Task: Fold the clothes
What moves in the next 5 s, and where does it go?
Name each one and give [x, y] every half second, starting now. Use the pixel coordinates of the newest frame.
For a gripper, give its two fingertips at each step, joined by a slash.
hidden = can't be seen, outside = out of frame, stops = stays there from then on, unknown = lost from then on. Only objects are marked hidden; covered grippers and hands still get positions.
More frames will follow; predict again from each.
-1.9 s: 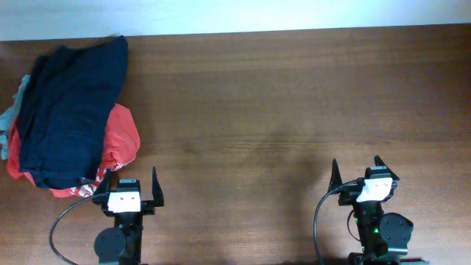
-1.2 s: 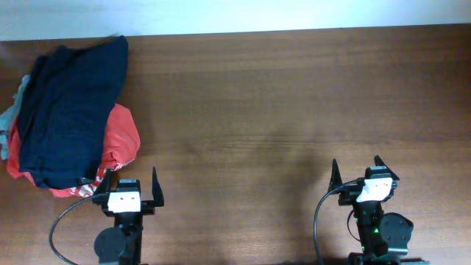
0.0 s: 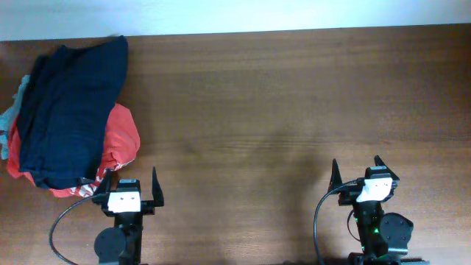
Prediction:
navy blue shorts: [69, 112] [69, 112] [69, 112] [69, 112] [69, 112] [69, 112] [69, 112] [69, 112] [69, 112] [69, 112] [79, 102]
robot's left gripper: [111, 170]/[153, 168] [111, 170]/[153, 168] [111, 170]/[153, 168] [111, 170]/[153, 168] [111, 170]/[153, 168] [111, 170]/[153, 168] [111, 170]/[152, 168] [108, 162]/[152, 161] [81, 125]/[131, 123] [90, 112]/[129, 108] [89, 115]/[119, 111]
robot's right gripper: [336, 160]/[375, 157] [336, 160]/[375, 157] [336, 160]/[375, 157] [336, 160]/[375, 157] [336, 160]/[375, 157] [335, 157]/[373, 155] [340, 147]/[373, 149] [333, 86]/[366, 96] [318, 90]/[345, 104] stops

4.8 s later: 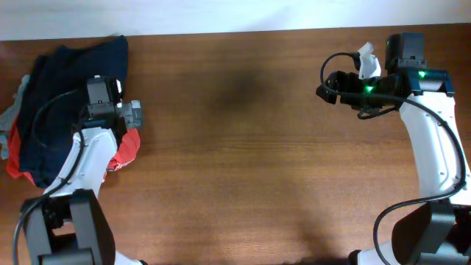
navy blue shorts: [69, 112] [93, 86] [117, 60] [192, 69] [279, 102] [319, 137] [300, 132] [280, 127] [268, 124] stops
robot's left gripper: [93, 116]/[130, 112] [89, 120]/[109, 118] [87, 90]/[87, 90] outside [273, 42]/[273, 42] [307, 81]/[307, 81] [237, 59]/[266, 69] [165, 65]/[206, 71] [123, 64]/[163, 63] [123, 64]/[163, 63] [127, 68]/[166, 67]
robot's right gripper: [318, 92]/[345, 100] [318, 91]/[345, 99] [318, 90]/[345, 98] [351, 68]/[378, 79] [382, 70]/[409, 85] [393, 72]/[420, 88] [390, 79]/[417, 96] [317, 112]/[353, 114] [240, 150]/[263, 152] [238, 156]/[256, 162] [243, 157]/[243, 157]

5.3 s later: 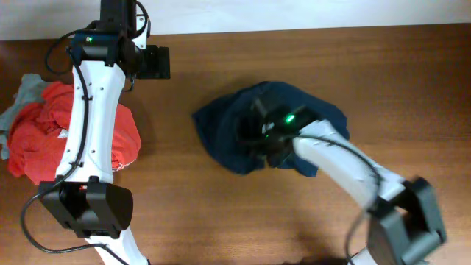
navy blue shorts: [269, 127] [296, 125] [300, 120] [303, 115] [306, 112] [300, 100] [268, 69] [254, 79] [241, 89] [232, 90] [227, 86]
robot's left gripper: [128, 68]/[166, 67] [153, 88]/[185, 94] [190, 113]/[213, 122] [219, 137]/[235, 150] [235, 125]/[253, 147] [221, 107]/[221, 107] [200, 12]/[200, 12] [200, 15]/[200, 15] [201, 15]/[201, 15] [179, 5]/[179, 5] [174, 4]/[174, 4]
robot's right gripper: [261, 151]/[261, 151] [284, 98]/[284, 98] [306, 73]/[306, 73] [307, 72]/[308, 72] [311, 71]/[311, 71] [314, 69]/[314, 69] [341, 59]/[341, 59] [317, 70]/[319, 70] [288, 90]/[311, 90] [215, 129]/[239, 124] [167, 147]/[189, 139]

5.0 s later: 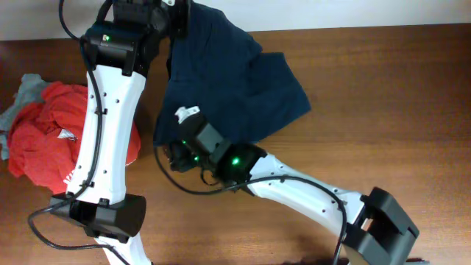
navy blue shorts: [227, 85] [227, 85] [226, 85] [226, 84] [225, 84] [231, 85] [244, 87] [256, 87] [245, 55] [210, 66] [213, 73]
robot's left gripper: [174, 4]/[174, 4] [174, 4]/[174, 4] [174, 4]/[174, 4] [175, 7]/[175, 7] [175, 8]/[175, 8] outside outside [222, 4]/[222, 4] [171, 13]/[171, 13] [160, 26]/[160, 26] [169, 24]/[169, 24]
robot's right gripper: [165, 148]/[187, 139] [161, 143]/[182, 138] [155, 139]/[174, 146] [151, 129]/[167, 138] [161, 132]/[161, 132] [171, 135]/[171, 135] [130, 145]/[148, 127] [163, 144]/[182, 132] [228, 135]/[248, 130] [259, 113]/[279, 112] [261, 115]/[277, 113]

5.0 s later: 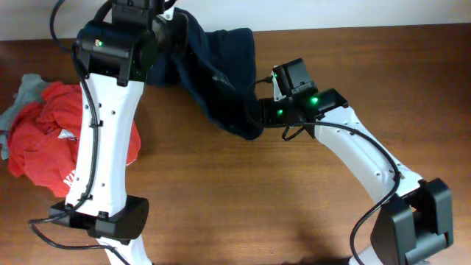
navy blue shorts: [213, 74] [217, 68] [237, 62] [249, 122] [255, 127] [263, 92] [263, 102] [258, 143] [265, 131] [269, 102] [268, 97]
robot's left gripper: [169, 25]/[169, 25] [167, 9]/[167, 9] [135, 3]/[135, 3] [141, 77]/[141, 77] [173, 61]/[173, 61] [178, 30]/[178, 30] [137, 77]/[137, 77] [159, 84]/[159, 84] [192, 60]/[192, 60] [197, 28]/[215, 24] [184, 70]/[218, 78]
robot's right gripper: [260, 114]/[279, 112] [293, 95]/[294, 95] [354, 62]/[354, 62] [382, 85]/[382, 85] [347, 80]/[347, 80] [363, 44]/[363, 44] [389, 76]/[389, 76] [362, 111]/[362, 111] [334, 67]/[334, 67] [308, 27]/[317, 28] [303, 65]/[339, 66]

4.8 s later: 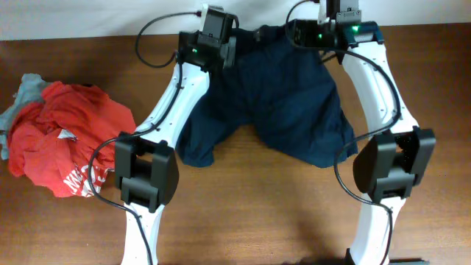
navy blue shorts: [269, 97] [266, 96] [266, 96] [265, 96] [265, 96] [267, 97] [267, 102] [266, 103] [264, 103] [262, 104] [259, 105]
robot's left gripper: [187, 42]/[221, 46] [183, 104]/[216, 112] [203, 111]/[203, 111] [191, 102]/[191, 102] [185, 103]/[185, 103] [176, 104]/[176, 104] [167, 108]/[167, 108] [193, 97]/[193, 97] [220, 79]/[220, 79] [210, 75]/[210, 75] [206, 75]/[213, 76]
robot's right gripper: [297, 38]/[330, 39] [302, 96]/[338, 96] [279, 126]/[308, 122] [206, 143]/[224, 140] [203, 145]/[203, 145] [225, 135]/[225, 135] [236, 119]/[266, 112] [295, 89]/[326, 91] [341, 109]/[341, 109] [335, 141]/[335, 141] [302, 153]/[302, 153]

